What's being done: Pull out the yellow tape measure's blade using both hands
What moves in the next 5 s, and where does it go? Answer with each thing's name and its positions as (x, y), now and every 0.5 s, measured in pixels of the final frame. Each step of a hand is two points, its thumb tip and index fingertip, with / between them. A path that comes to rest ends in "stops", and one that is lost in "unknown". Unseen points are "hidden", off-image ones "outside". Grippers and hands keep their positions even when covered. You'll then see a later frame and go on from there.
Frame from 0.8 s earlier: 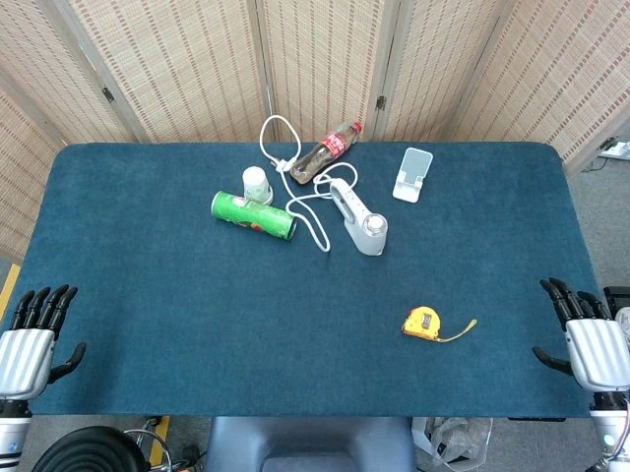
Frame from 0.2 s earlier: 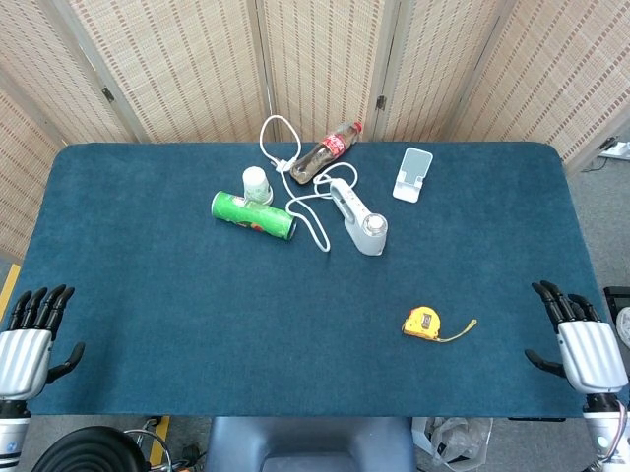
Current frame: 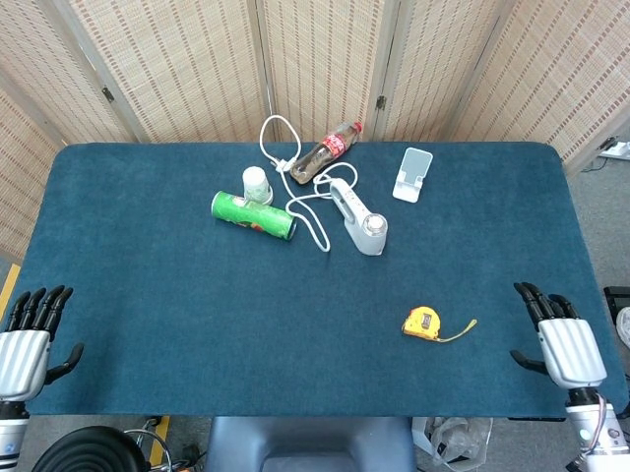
yellow tape measure: (422, 324) (422, 324) (421, 322) (422, 319) (421, 319) (421, 320) (421, 320) (414, 318) (374, 309) (314, 297) (273, 294)
left robot hand: (81, 345)/(72, 289) (79, 347)/(68, 291) (79, 348)/(68, 292) (79, 348)/(69, 293) (76, 350)/(66, 295) (76, 352)/(64, 298) (77, 353)/(65, 298) (86, 347)/(75, 291) (128, 317)/(123, 260) (179, 300)/(172, 241) (208, 294)/(198, 239)
right robot hand: (511, 352)/(515, 284) (454, 348)/(444, 283) (433, 341)/(418, 279) (428, 336)/(411, 281) (422, 336)/(406, 293) (422, 336)/(408, 302) (424, 335)/(409, 305) (419, 333)/(403, 304) (378, 324)/(363, 292) (319, 314)/(304, 280) (276, 312)/(265, 276)

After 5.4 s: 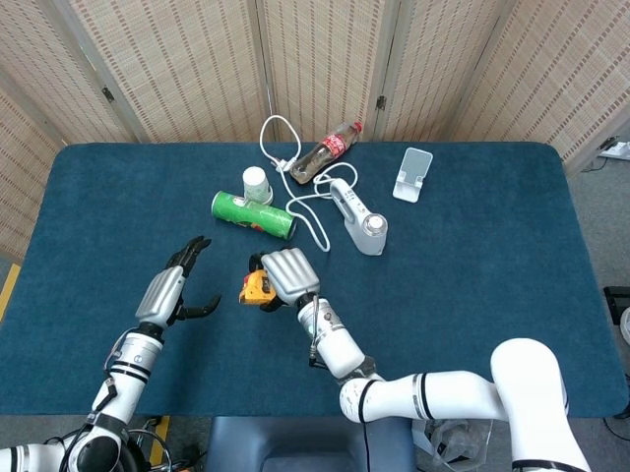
yellow tape measure: (258, 288) (253, 280) (246, 282) (246, 282) (247, 283) (251, 282) (256, 280) (260, 278) (264, 276) (287, 272) (323, 270)
left robot hand: (219, 295)/(210, 241) (229, 298)/(219, 244) (237, 297)/(228, 245) (241, 298)/(233, 246) (235, 295)/(223, 242) (225, 286)/(212, 238) (220, 281)/(214, 251) (218, 279)/(221, 270) (216, 277)/(218, 274) (197, 271)/(199, 267) (173, 264)/(175, 260)
right robot hand: (261, 307)/(252, 270) (256, 299)/(248, 264) (248, 301)/(242, 265) (247, 301)/(241, 265) (249, 302)/(243, 265) (252, 301)/(248, 264) (256, 299)/(253, 262) (260, 297)/(257, 260) (265, 295)/(262, 258) (288, 292)/(283, 254) (324, 289)/(319, 252)

